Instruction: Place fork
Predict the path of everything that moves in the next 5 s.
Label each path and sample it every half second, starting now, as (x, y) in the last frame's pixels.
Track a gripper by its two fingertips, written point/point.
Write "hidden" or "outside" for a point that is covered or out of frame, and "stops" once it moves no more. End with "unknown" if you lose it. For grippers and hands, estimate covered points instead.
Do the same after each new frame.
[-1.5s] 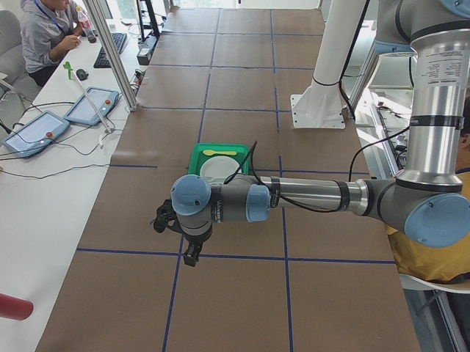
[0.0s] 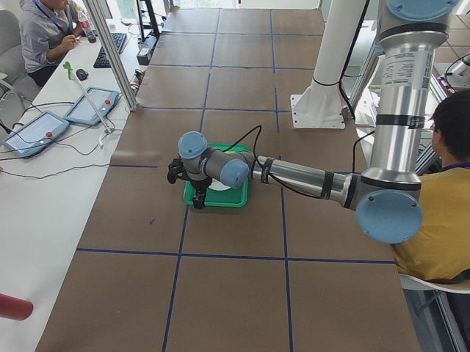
pale plastic fork: hidden hidden hidden (221, 177) (221, 177) (221, 178) (218, 182) (217, 188) (216, 195) stops
black robot gripper: (198, 209)/(200, 205) (203, 200)/(204, 196) (208, 192)/(209, 188) (212, 184)/(213, 180) (213, 181)/(214, 178) (213, 180)/(214, 178) (212, 184)/(212, 181) (210, 189)/(211, 187) (209, 197)/(210, 195) (197, 209)/(199, 206) (186, 221)/(188, 217)

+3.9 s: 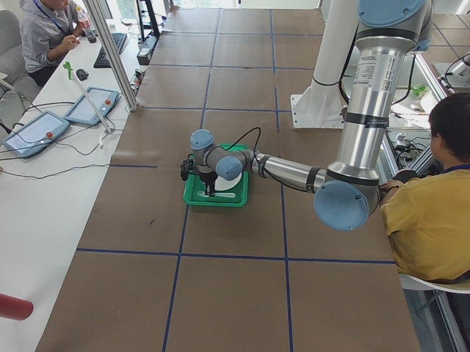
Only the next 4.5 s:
black robot gripper: (210, 196)/(211, 194) (199, 208)/(200, 205) (187, 219)/(189, 215) (180, 235)/(182, 231) (192, 269)/(194, 265) (198, 287)/(200, 283) (200, 289)/(202, 284) (201, 284)/(203, 280) (202, 279)/(203, 275) (199, 277)/(201, 274)

